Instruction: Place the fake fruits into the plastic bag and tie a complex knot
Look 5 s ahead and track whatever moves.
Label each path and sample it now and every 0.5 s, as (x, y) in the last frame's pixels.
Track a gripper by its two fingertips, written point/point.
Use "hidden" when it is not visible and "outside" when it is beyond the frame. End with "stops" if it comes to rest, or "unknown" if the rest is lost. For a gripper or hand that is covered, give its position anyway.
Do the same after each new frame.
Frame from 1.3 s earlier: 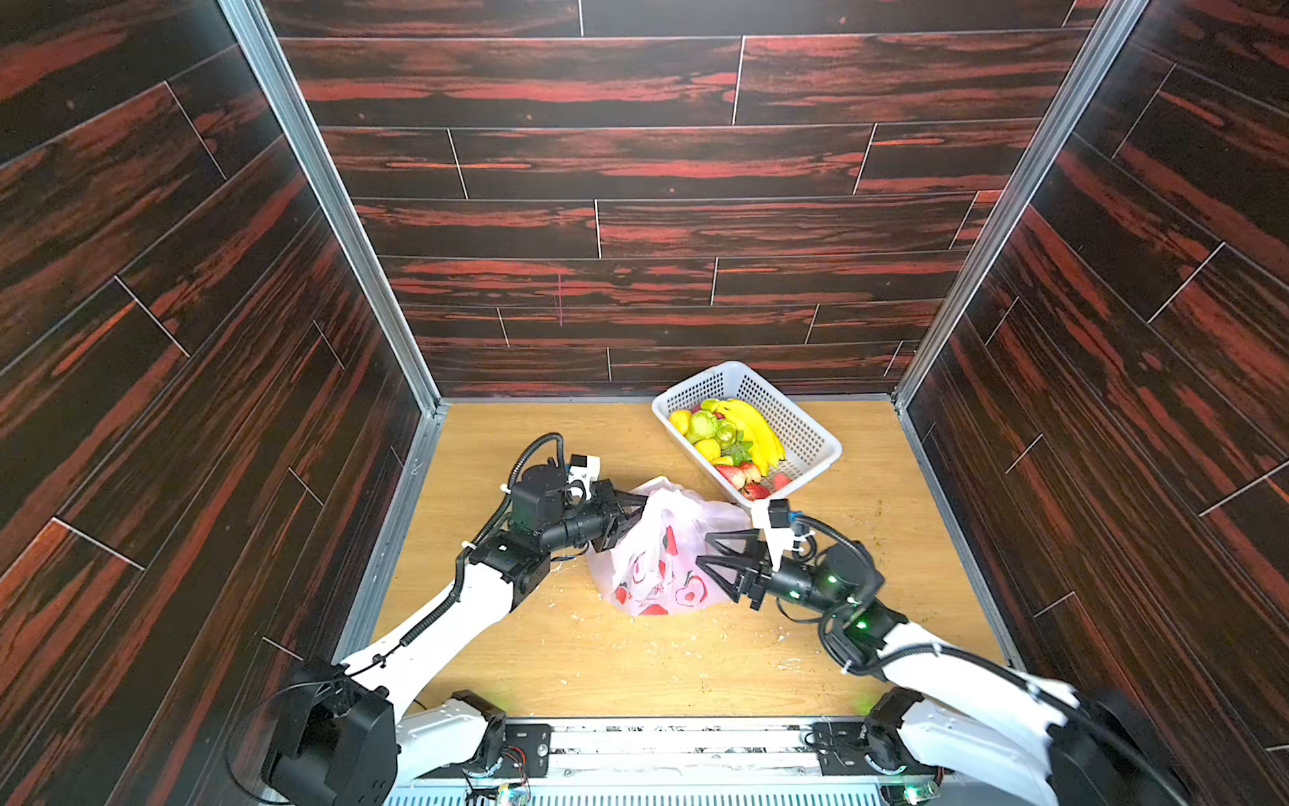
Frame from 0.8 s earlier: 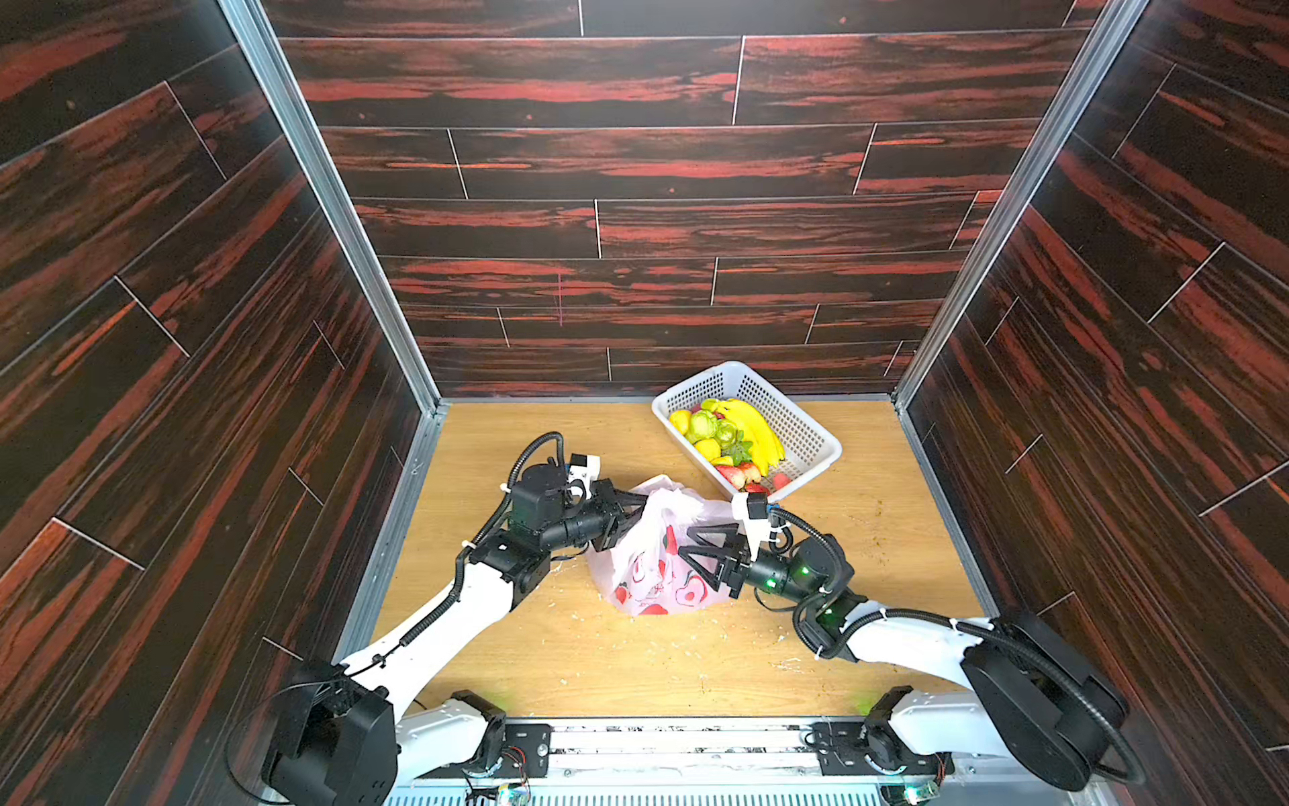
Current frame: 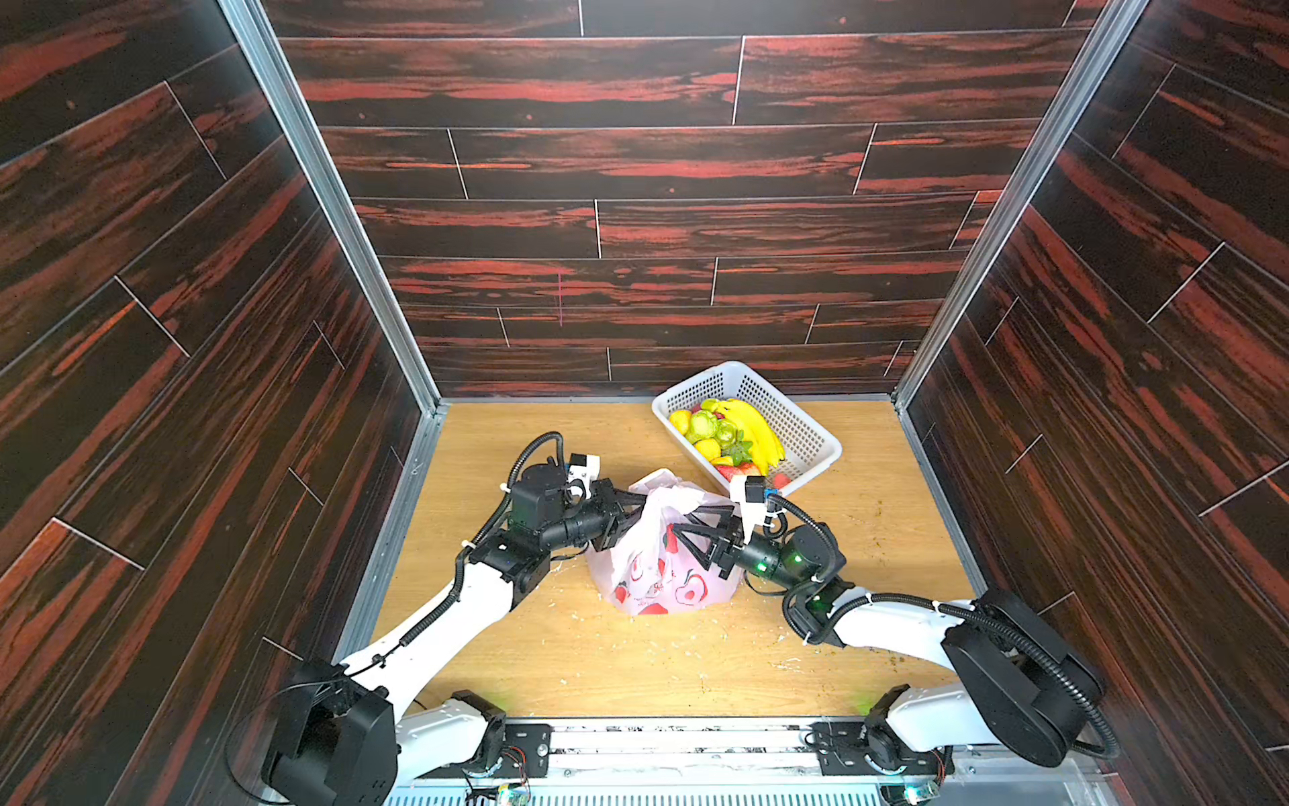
robot's left gripper: (653, 502)/(653, 501) (653, 502)/(653, 501) (640, 497)/(640, 496) (615, 491)/(615, 490) (586, 498)/(587, 497) (569, 523)/(570, 522) (550, 517)/(560, 504) (455, 513)/(489, 484) (420, 555)/(459, 524) (454, 528)/(499, 511) (463, 517)/(510, 503)
robot's right gripper: (673, 527)/(682, 511) (676, 516)/(679, 511) (683, 520)/(684, 519) (705, 543)/(706, 542) (739, 547)/(740, 546) (759, 562)/(760, 562) (745, 556)/(763, 554) (814, 515)/(860, 518) (840, 535)/(889, 550) (843, 505)/(893, 515) (840, 508)/(891, 515)

